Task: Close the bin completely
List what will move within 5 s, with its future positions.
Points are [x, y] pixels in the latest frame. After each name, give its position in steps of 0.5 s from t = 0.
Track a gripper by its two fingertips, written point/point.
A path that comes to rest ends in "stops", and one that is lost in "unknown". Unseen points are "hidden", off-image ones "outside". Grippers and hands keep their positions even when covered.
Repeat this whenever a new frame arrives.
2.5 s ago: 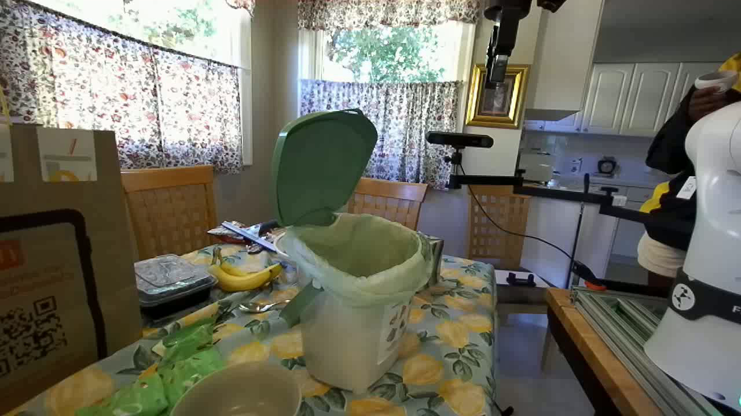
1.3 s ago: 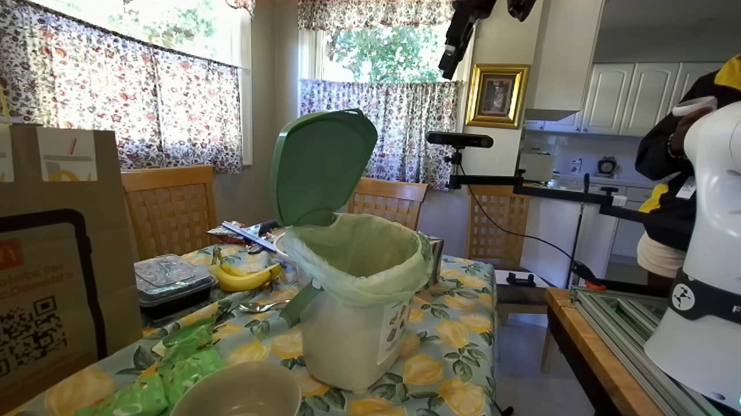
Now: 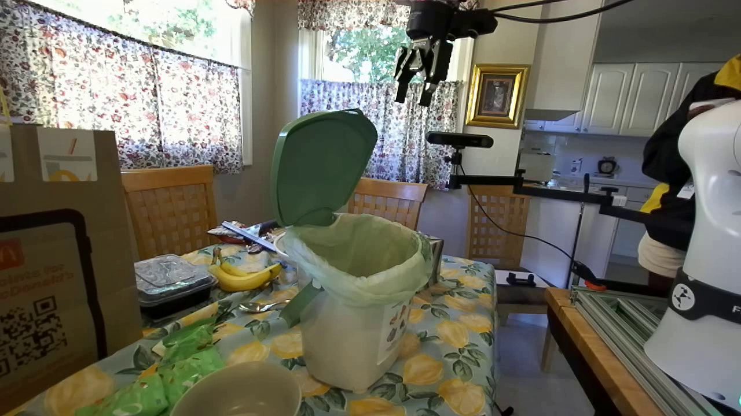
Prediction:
green bin lid: [323, 166] [323, 166] [323, 166] [323, 167] [327, 169] [335, 171] [339, 169] [339, 168] [338, 168] [344, 170] [352, 179]
white bin with green liner: [355, 299] [355, 299] [355, 299] [355, 299] [356, 299] [359, 300] [370, 303] stops
gripper: [399, 102]/[422, 107] [380, 102]/[410, 114] [367, 122]/[405, 135] [361, 118]/[400, 134] [359, 133]/[397, 147] [365, 144]/[383, 150] [367, 140]/[372, 142] [364, 140]/[368, 142] [365, 142]/[369, 143] [373, 142]/[376, 144] [383, 159]/[404, 166]

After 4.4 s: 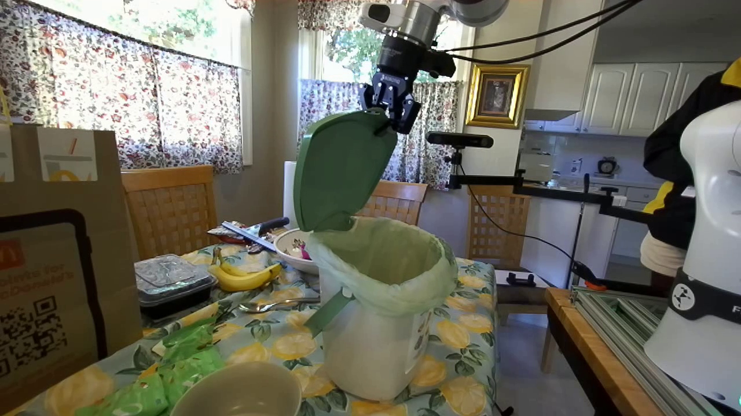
green bin lid: [343, 169] [350, 177] [362, 182] [371, 190] [379, 199] [383, 214] [384, 233] [385, 252] stops
gripper: [371, 142]/[375, 144] [381, 155]/[398, 161] [388, 161]/[416, 169] [398, 172]/[433, 178] [405, 173]/[449, 179] [423, 184]/[470, 185] [421, 179]/[461, 181] [416, 161]/[440, 161] [424, 144]/[429, 141] [439, 141]/[441, 139] [444, 140]/[448, 137]

